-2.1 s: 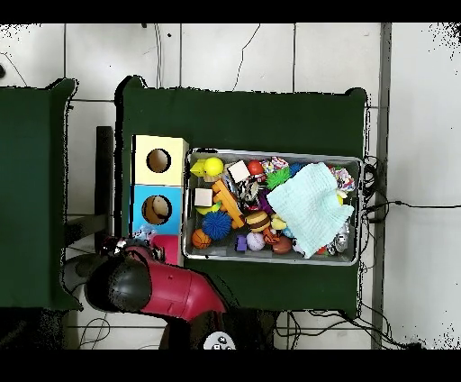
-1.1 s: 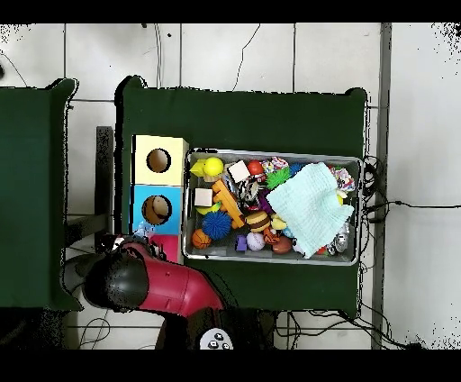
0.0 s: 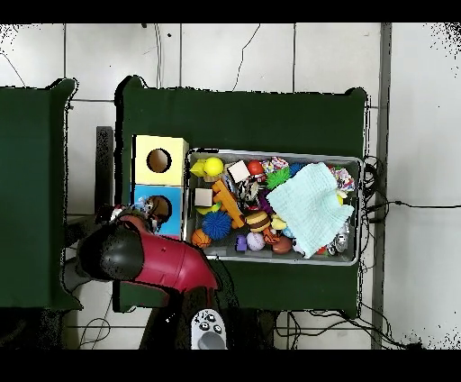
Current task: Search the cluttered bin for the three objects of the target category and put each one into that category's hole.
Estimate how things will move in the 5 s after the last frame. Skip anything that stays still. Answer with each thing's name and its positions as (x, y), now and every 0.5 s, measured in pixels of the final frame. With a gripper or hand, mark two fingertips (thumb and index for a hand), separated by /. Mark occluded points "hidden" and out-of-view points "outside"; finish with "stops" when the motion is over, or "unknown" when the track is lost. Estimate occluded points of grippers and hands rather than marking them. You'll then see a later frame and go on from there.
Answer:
clear and blue plastic wrapper: (145, 207) (148, 200) (158, 196) (166, 194) (168, 189) (166, 187) (165, 187) (165, 188) (165, 190) stops
gripper: (136, 207)/(144, 209) (137, 201)/(145, 203) (154, 195)/(162, 198) (163, 192)/(171, 195) (166, 183)/(174, 186) (164, 180)/(172, 184) (164, 183)/(172, 186) (163, 184)/(171, 186) (163, 186)/(171, 188) (162, 188)/(170, 190) (160, 191)/(168, 192)

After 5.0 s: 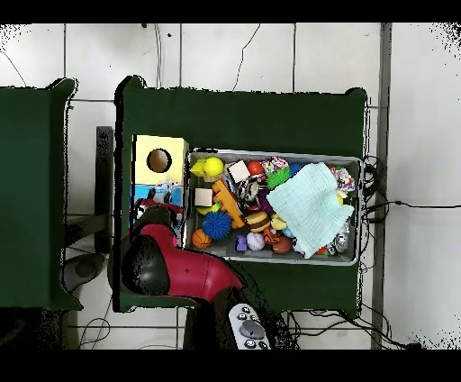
clear and blue plastic wrapper: (164, 193) (164, 195) (163, 199) (160, 206) (158, 212) (157, 215) stops
gripper: (160, 190)/(168, 192) (160, 194)/(167, 196) (159, 201)/(167, 202) (159, 210)/(167, 211) (160, 216)/(168, 218) (156, 224)/(164, 225) (154, 223)/(162, 224) (153, 222)/(160, 223) (153, 220)/(161, 221) stops

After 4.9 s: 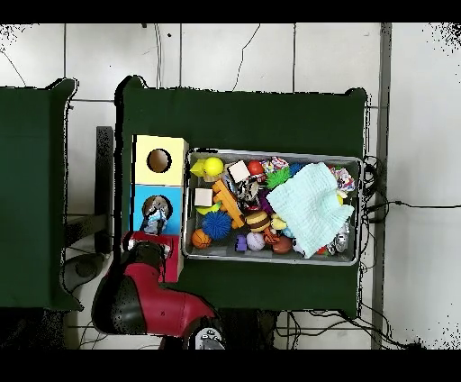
clear and blue plastic wrapper: (156, 215) (156, 214) (156, 210) (158, 207) hidden hidden (161, 203) stops
gripper: (154, 218)/(162, 219) (152, 213)/(159, 215) (152, 208)/(159, 211) (158, 194)/(173, 199) (166, 186)/(180, 191) (191, 173)/(206, 178) (232, 169)/(247, 176) (234, 173)/(250, 178) (236, 180)/(251, 183) (239, 196)/(254, 197) (233, 214)/(247, 211)

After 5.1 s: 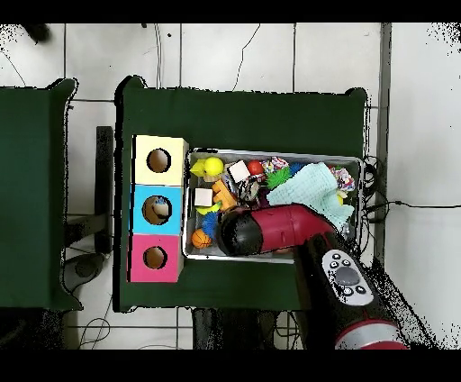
blue bowl: hidden (1, 128) (0, 132) (0, 131) (0, 131) (0, 131) (0, 131) (0, 131) (0, 131) (0, 133) (2, 154)
human hand: outside (0, 103)/(8, 105) outside outside outside outside outside outside outside outside (2, 91)/(15, 98)
gripper: (233, 215)/(246, 212) (221, 208)/(235, 204) (227, 187)/(242, 183) (232, 159)/(246, 155) (233, 144)/(247, 139) (232, 152)/(245, 146) (243, 161)/(255, 155) (256, 165)/(269, 158) (250, 165)/(263, 158) (240, 179)/(252, 172) (234, 186)/(246, 179)

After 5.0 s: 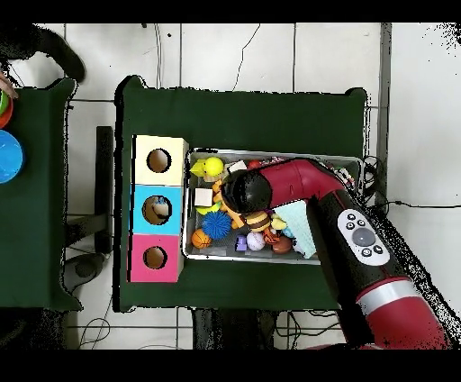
small foil candy wrapper: hidden hidden hidden hidden hidden hidden hidden hidden (252, 208) (245, 217) (215, 223)
blue bowl: (2, 156) (4, 186) (4, 197) stops
orange bowl: (0, 110) (1, 135) (0, 141) stops
green bowl: (1, 102) (1, 131) (0, 133) hidden hidden hidden hidden hidden hidden hidden hidden
human hand: (2, 91)/(15, 98) (8, 124)/(21, 136) (1, 125)/(7, 121) outside outside outside outside outside outside outside outside
gripper: (233, 186)/(245, 178) (219, 182)/(231, 175) (212, 187)/(223, 179) (213, 190)/(222, 181) (222, 191)/(232, 183) (238, 187)/(239, 187) (239, 187)/(240, 187) (243, 190)/(244, 190) (255, 196)/(256, 196) (240, 206)/(241, 205) (204, 216)/(205, 215)

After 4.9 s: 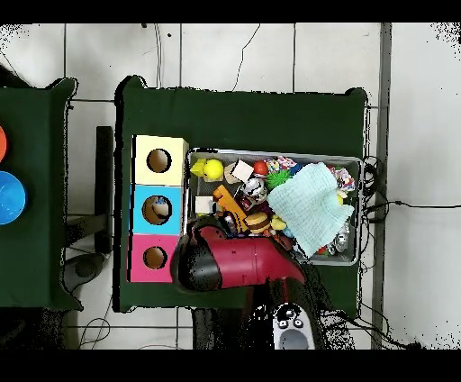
small foil candy wrapper: (228, 221) (185, 228) (156, 237) (151, 239) (155, 240) (155, 237) (152, 232) (153, 226) (153, 218) (158, 213) (161, 210)
orange bowl: (0, 144) (0, 144) (0, 144) (0, 144) (0, 144) (0, 144) (2, 133) stops
gripper: (217, 213)/(218, 213) (184, 220)/(185, 220) (156, 240)/(157, 239) (155, 241)/(156, 241) (158, 238)/(159, 238) (155, 236)/(156, 236) (151, 229)/(152, 229) (152, 223)/(153, 223) (152, 215)/(153, 215) (157, 211)/(158, 211) (159, 206)/(160, 206)

